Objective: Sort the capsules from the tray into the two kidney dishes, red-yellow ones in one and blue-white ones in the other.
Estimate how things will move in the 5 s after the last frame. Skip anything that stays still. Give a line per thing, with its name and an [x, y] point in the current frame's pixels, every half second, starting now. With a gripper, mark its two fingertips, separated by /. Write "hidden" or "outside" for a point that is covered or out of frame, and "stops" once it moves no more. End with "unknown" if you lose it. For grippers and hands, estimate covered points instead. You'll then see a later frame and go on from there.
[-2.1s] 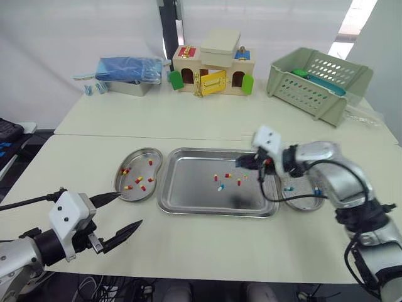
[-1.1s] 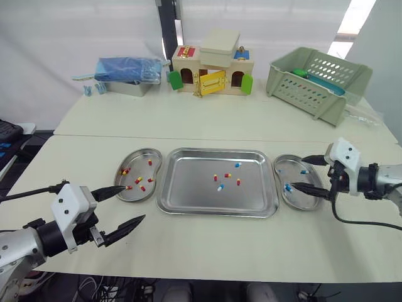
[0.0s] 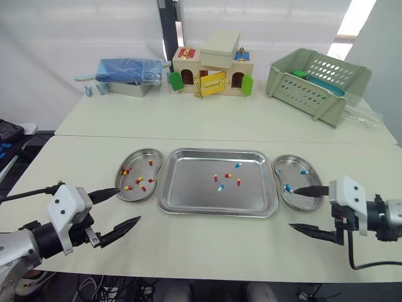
blue-white capsule: [220, 187] [220, 187] [220, 187] [220, 187] [219, 188] [233, 172] [265, 171] [286, 173] [285, 171] [286, 173] [287, 175]
left gripper: [121, 189]/[141, 216] [124, 198]/[147, 224] [121, 197]/[145, 221] [121, 197]/[146, 222] [121, 197]/[145, 222] [122, 196]/[146, 221] [128, 193]/[151, 219] [133, 192]/[154, 219] [139, 187]/[158, 214] [157, 174]/[171, 202] [174, 160]/[184, 189]
right gripper: [293, 192]/[288, 224] [233, 169]/[231, 196] [217, 177]/[216, 197] [216, 183]/[216, 195] [217, 185]/[216, 191] [231, 169]/[231, 173] [272, 167]/[268, 175] [294, 169]/[289, 188] [286, 173]/[282, 203] [284, 182]/[277, 214] [282, 191]/[273, 224]

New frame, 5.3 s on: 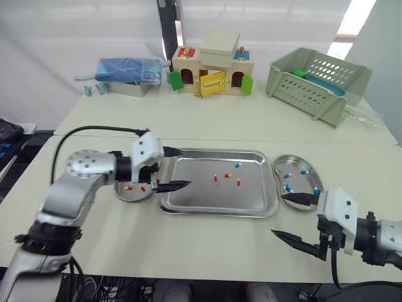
red-yellow capsule: [215, 178] [215, 178] [215, 178] [215, 178] [214, 178] [214, 176] [181, 166] hidden hidden [149, 170] [153, 171]
left gripper: [185, 152]/[192, 182] [200, 160]/[205, 183] [216, 168]/[219, 184] [216, 170]/[218, 182] [216, 172]/[218, 181] [215, 172]/[216, 179] [181, 162]/[183, 168] [147, 155]/[155, 164] [132, 158]/[146, 174] [122, 183]/[138, 206] [125, 198]/[138, 224]

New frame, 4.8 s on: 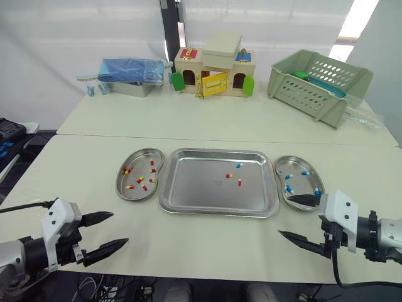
red-yellow capsule: [227, 176] [227, 176] [227, 176] [227, 176] [227, 176] [227, 176] [225, 175] [192, 159] [147, 163] [145, 173] [148, 174]
left gripper: [114, 214]/[129, 239] [141, 174]/[152, 202] [202, 152]/[207, 180] [225, 168]/[226, 186] [229, 169]/[231, 185] [229, 171]/[231, 181] [227, 172]/[228, 177] [193, 156]/[195, 159] [145, 156]/[149, 159] [131, 170]/[140, 178] [116, 198]/[130, 215]
right gripper: [286, 198]/[278, 230] [284, 197]/[275, 229] [281, 194]/[271, 226] [279, 193]/[268, 225] [278, 192]/[266, 223] [278, 191]/[266, 222] [276, 191]/[264, 222] [276, 195]/[266, 227] [280, 197]/[269, 230] [280, 195]/[270, 227] [282, 197]/[273, 229]

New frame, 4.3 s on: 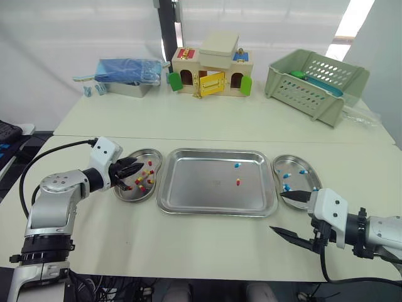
red-yellow capsule: [239, 182] [239, 182] [239, 182] [239, 182] [239, 182] [239, 182] [239, 182] [239, 182] [239, 179] [202, 165] [159, 163]
left gripper: [138, 159]/[144, 164] [122, 187]/[134, 200] [106, 215]/[124, 237] [121, 191]/[137, 217] [207, 157]/[212, 186] [221, 164]/[225, 187] [235, 170]/[238, 189] [240, 176]/[242, 188] [239, 175]/[241, 182] [201, 161]/[204, 167] [158, 159]/[164, 165]

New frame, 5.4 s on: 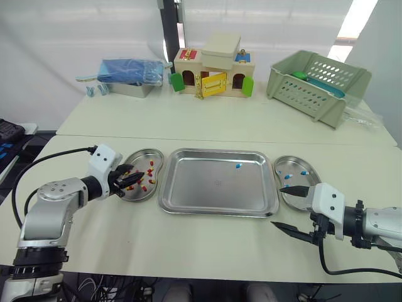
blue-white capsule: [237, 165] [237, 165] [237, 165] [237, 165] [237, 165] [237, 165] [237, 165] [234, 165] [232, 167] [238, 166] [279, 159]
left gripper: [134, 166]/[145, 173] [125, 185]/[143, 206] [125, 201]/[142, 224] [134, 203]/[152, 229] [149, 188]/[168, 217] [151, 179]/[171, 208] [151, 177]/[171, 206] [151, 177]/[171, 206] [152, 175]/[172, 204] [155, 172]/[174, 202] [166, 173]/[183, 203]
right gripper: [279, 190]/[270, 221] [282, 191]/[274, 222] [282, 187]/[274, 218] [269, 167]/[263, 196] [245, 148]/[241, 168] [233, 159]/[231, 172] [231, 159]/[230, 173] [233, 159]/[230, 173] [231, 162]/[229, 171] [238, 164]/[237, 169] [280, 157]/[279, 162]

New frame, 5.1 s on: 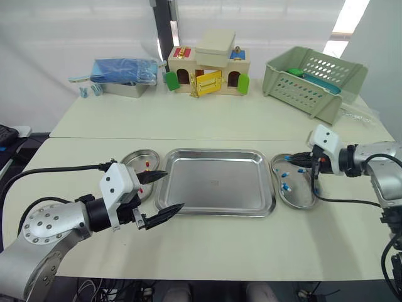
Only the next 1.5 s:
blue-white capsule: [288, 157] [292, 164] [295, 171] [298, 176]
left gripper: [168, 173]/[185, 203] [139, 179]/[156, 207] [109, 185]/[128, 211] [91, 188]/[111, 213]
right gripper: [288, 156]/[287, 160] [298, 163]/[296, 177] [307, 170]/[304, 194] [313, 174]/[310, 204]

